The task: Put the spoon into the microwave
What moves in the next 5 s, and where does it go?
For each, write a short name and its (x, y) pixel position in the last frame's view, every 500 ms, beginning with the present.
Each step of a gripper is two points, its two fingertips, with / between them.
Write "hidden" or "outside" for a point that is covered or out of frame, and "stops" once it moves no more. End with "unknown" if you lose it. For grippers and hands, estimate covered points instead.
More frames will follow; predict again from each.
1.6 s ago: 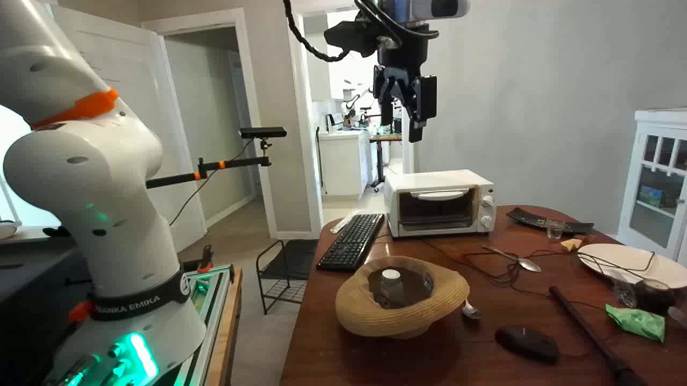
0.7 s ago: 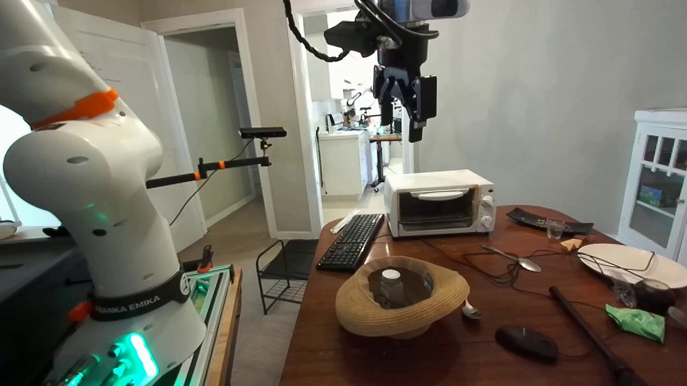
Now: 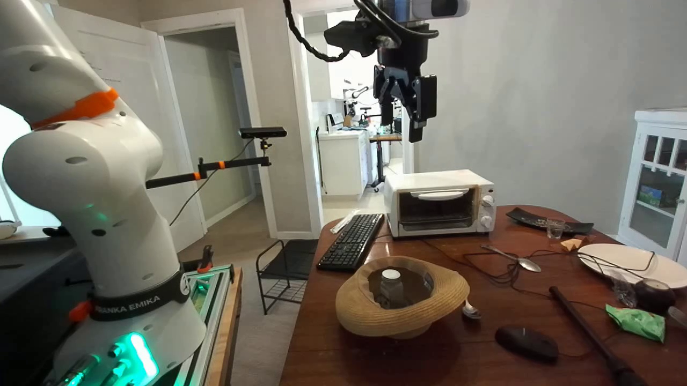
gripper: (415, 142)/(388, 127) (434, 183)/(412, 159) (437, 266)/(428, 224) (453, 296)/(448, 249) (488, 322)/(479, 271) (502, 322)/(492, 280) (492, 336)/(487, 296) (492, 338)/(486, 298) (480, 336)/(476, 297) (479, 338)/(474, 300) (472, 330)/(467, 297)

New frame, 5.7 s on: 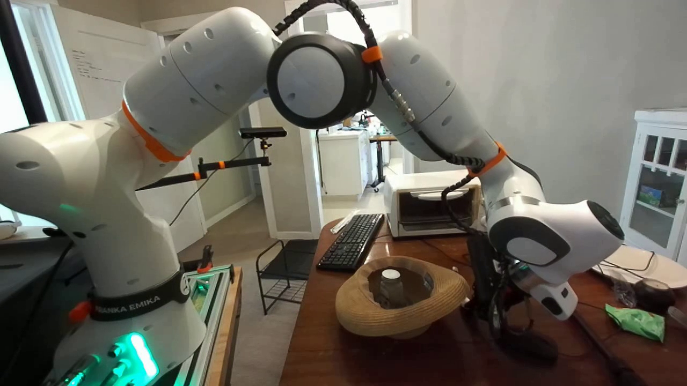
silver spoon: (463, 291) (471, 294) (480, 298) (483, 299) stops
black computer mouse: (526, 343) (526, 343) (526, 343) (526, 343) (526, 343) (526, 343) (529, 346) (533, 350) (538, 354) stops
gripper: (468, 316)/(467, 310) (480, 311)/(479, 306) (521, 286)/(519, 280) (499, 264)/(494, 257) (490, 316)/(475, 289) (488, 321)/(470, 292) (492, 324)/(473, 295) (504, 331)/(483, 300) (507, 337)/(482, 302) (507, 333)/(484, 297) (504, 329)/(483, 292)

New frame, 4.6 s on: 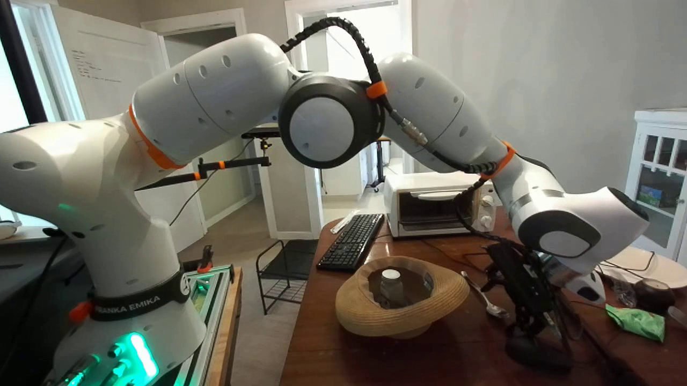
silver spoon: (486, 299) (486, 300) (486, 300) (485, 299) (480, 294) (474, 287) (478, 284) (492, 277) (506, 259) (503, 223) (486, 189)
gripper: (507, 331)/(484, 295) (505, 329)/(484, 291) (502, 325)/(480, 288) (499, 321)/(480, 287) (493, 315)/(480, 289) (484, 305)/(482, 300) (483, 299)/(482, 296) (501, 300)/(501, 297) (516, 286)/(515, 283) (525, 241)/(523, 239) (513, 183)/(511, 181)

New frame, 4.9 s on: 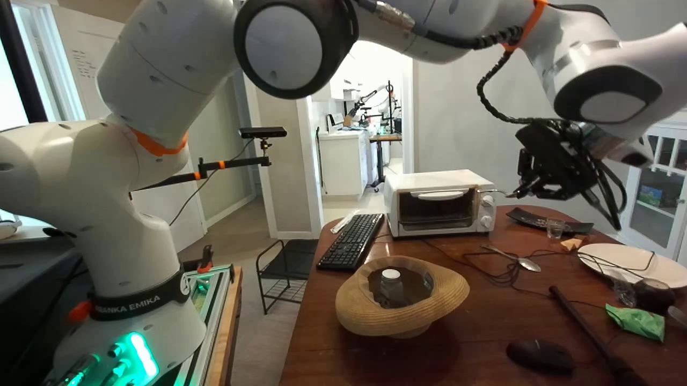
silver spoon: (494, 192) (466, 183) (453, 184) (465, 200) (474, 223) (475, 238) (471, 236) (463, 237) (449, 233) (432, 225) (422, 218)
glass oven door with white handle: (436, 209) (436, 209) (438, 213) (442, 223) (446, 237) (447, 246) stops
gripper: (519, 198)/(517, 196) (481, 166)/(479, 164) (465, 179)/(463, 178) (477, 189)/(475, 188) (483, 220)/(481, 219) (480, 235)/(479, 233) (487, 233)/(486, 232) (481, 242)/(480, 240) (460, 249)/(458, 247) (441, 232)/(440, 230) (442, 228)/(441, 226)

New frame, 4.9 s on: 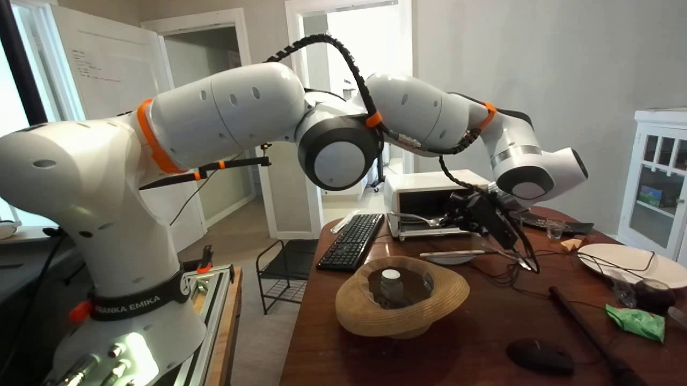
silver spoon: (420, 219) (427, 214) (434, 210) (428, 204) (424, 199) (426, 201) (423, 207) (420, 212) stops
gripper: (442, 227)/(441, 225) (446, 226)/(444, 225) (455, 218)/(454, 216) (447, 208)/(446, 207) (439, 202)/(438, 201) (432, 205)/(430, 204) (428, 210)/(427, 209) (423, 213)/(422, 211) (423, 216)/(418, 210) (432, 219)/(417, 203) (457, 220)/(441, 198)

